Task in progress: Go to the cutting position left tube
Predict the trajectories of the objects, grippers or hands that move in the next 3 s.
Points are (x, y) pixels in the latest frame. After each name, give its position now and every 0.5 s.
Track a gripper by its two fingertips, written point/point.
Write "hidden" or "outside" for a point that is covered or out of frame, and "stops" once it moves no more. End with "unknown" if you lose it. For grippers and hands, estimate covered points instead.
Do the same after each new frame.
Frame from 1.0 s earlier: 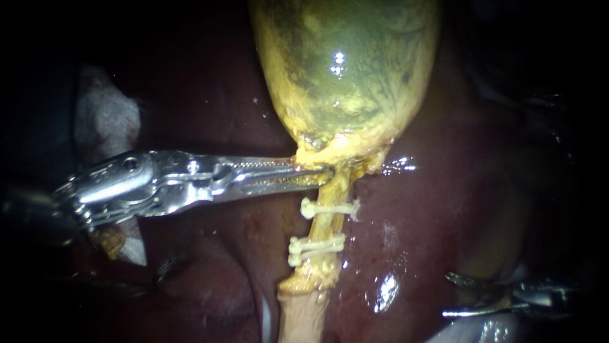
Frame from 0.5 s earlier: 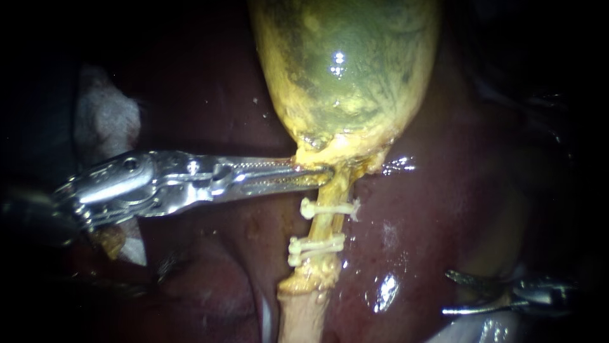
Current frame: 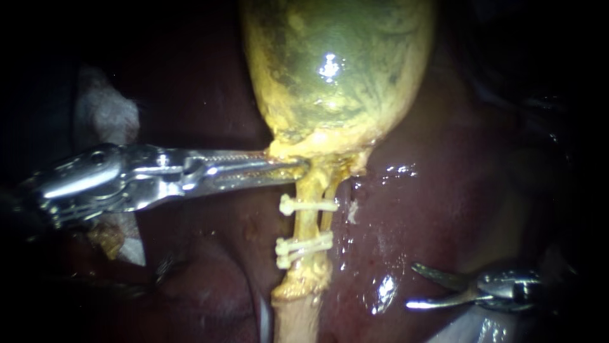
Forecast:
green-yellow gallbladder: (336, 74) (330, 76) (327, 79) (327, 82) (328, 85) stops
yellow tubes with white clips: (310, 227) (302, 230) (296, 233) (296, 237) stops
left gripper: (310, 164)/(308, 172) (295, 169)/(293, 177) (288, 176)/(286, 184) (288, 184)/(287, 192) (291, 193)/(289, 201) (294, 193)/(292, 201) (300, 182)/(298, 192)
right gripper: (412, 266)/(406, 305) (359, 251)/(350, 289) (337, 247)/(329, 286) (323, 238)/(313, 273) (311, 228)/(300, 259) (298, 220)/(285, 247) (279, 226)/(264, 245)

